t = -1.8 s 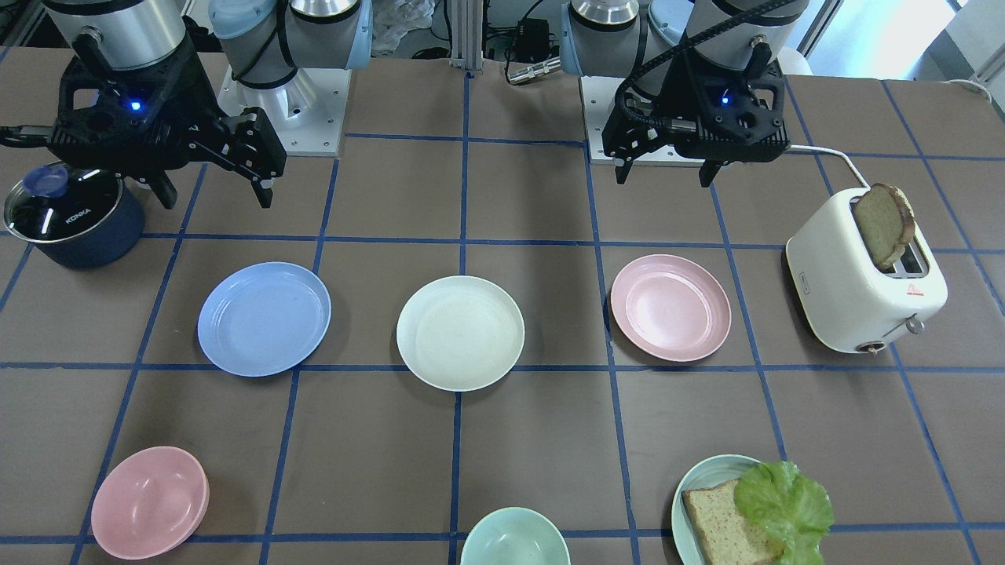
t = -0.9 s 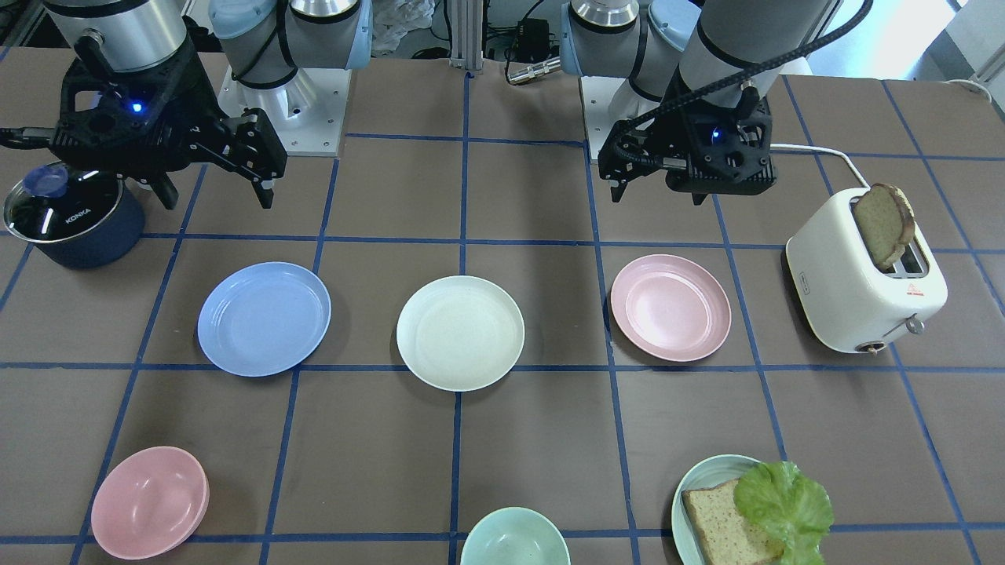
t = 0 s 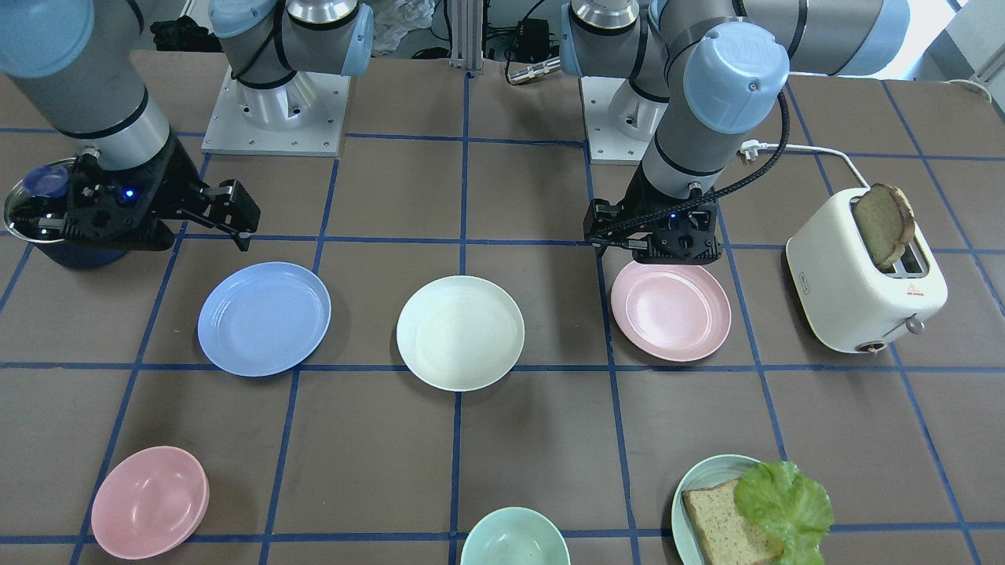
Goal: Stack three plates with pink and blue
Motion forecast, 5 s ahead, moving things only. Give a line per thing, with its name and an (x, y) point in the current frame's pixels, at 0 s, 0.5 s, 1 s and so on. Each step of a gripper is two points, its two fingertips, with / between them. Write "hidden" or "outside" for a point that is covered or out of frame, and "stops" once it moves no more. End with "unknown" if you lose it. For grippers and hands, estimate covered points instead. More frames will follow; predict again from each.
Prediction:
blue plate: (264, 319) (264, 319) (264, 319) (264, 319) (264, 319) (259, 320) (244, 325) (233, 328) (228, 327) (224, 327) (219, 328)
pink plate: (671, 308) (671, 308) (671, 308) (671, 308) (671, 308) (672, 309) (677, 312) (679, 315) (677, 318) (649, 315) (616, 311)
robot's left gripper: (654, 253)/(600, 253) (643, 272)/(596, 274) (633, 295)/(592, 298) (638, 303)/(601, 306) (635, 310)/(602, 314) (628, 313)/(605, 315) (620, 314)/(611, 315) (623, 314)/(620, 315) (620, 315)/(617, 315) (604, 314)/(602, 315) (568, 316)/(565, 316)
robot's right gripper: (244, 246)/(170, 244) (209, 269)/(144, 266) (215, 297)/(156, 294) (232, 307)/(178, 305) (236, 310)/(188, 308) (214, 317)/(207, 317) (190, 321)/(187, 320) (166, 320)/(164, 319) (162, 319)/(159, 319) (152, 319)/(149, 319) (148, 320)/(146, 320)

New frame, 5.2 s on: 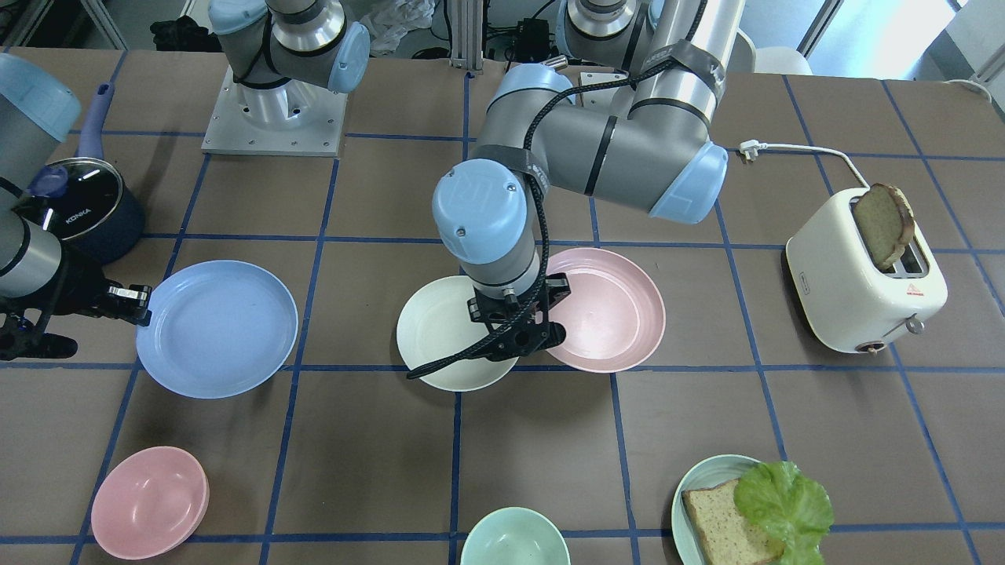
blue plate: (217, 328) (217, 328) (217, 328) (218, 325) (218, 325) (218, 325) (218, 325) (218, 325) (254, 323) (300, 321) (373, 318)
pink plate: (600, 309) (538, 320) (477, 331) (469, 327) (467, 329) stops
robot's left gripper: (532, 317)/(529, 318) (441, 328)/(438, 329) (412, 338)/(409, 339) (411, 335)/(409, 336) (406, 340)/(403, 341) (405, 343)/(403, 344) (408, 343)/(404, 344) (424, 332)/(380, 349) (433, 330)/(372, 350) (485, 348)/(411, 363) (552, 358)/(469, 366)
robot's right gripper: (148, 319)/(146, 319) (149, 319)/(146, 319) (149, 319)/(147, 318) (150, 316)/(147, 316) (151, 315)/(149, 315) (152, 315)/(149, 315) (152, 315)/(149, 315) (152, 315)/(149, 315) (171, 313)/(168, 313) (232, 304)/(229, 304) (314, 295)/(311, 294)

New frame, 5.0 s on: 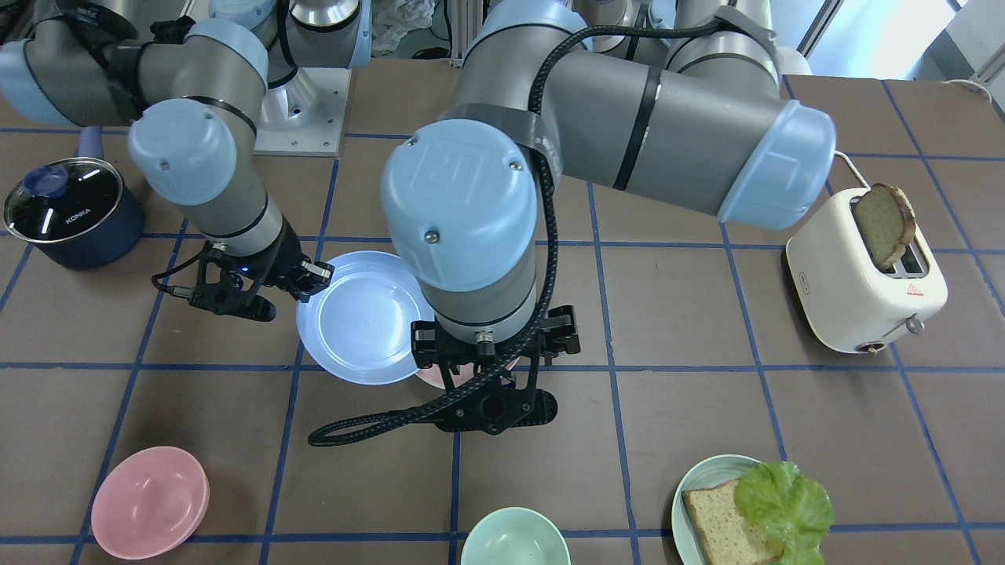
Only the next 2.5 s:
blue plate: (371, 317) (402, 326) (434, 334) (446, 337) stops
robot's left gripper: (545, 357)/(463, 366) (628, 353)/(540, 355) (648, 326)/(563, 325) (649, 272)/(570, 272) (647, 236)/(575, 237) (679, 220)/(607, 223)
robot's right gripper: (307, 295)/(304, 295) (357, 293)/(355, 293) (384, 308)/(382, 307) (393, 308)/(387, 305) (399, 317)/(355, 306) (322, 296)/(255, 291)

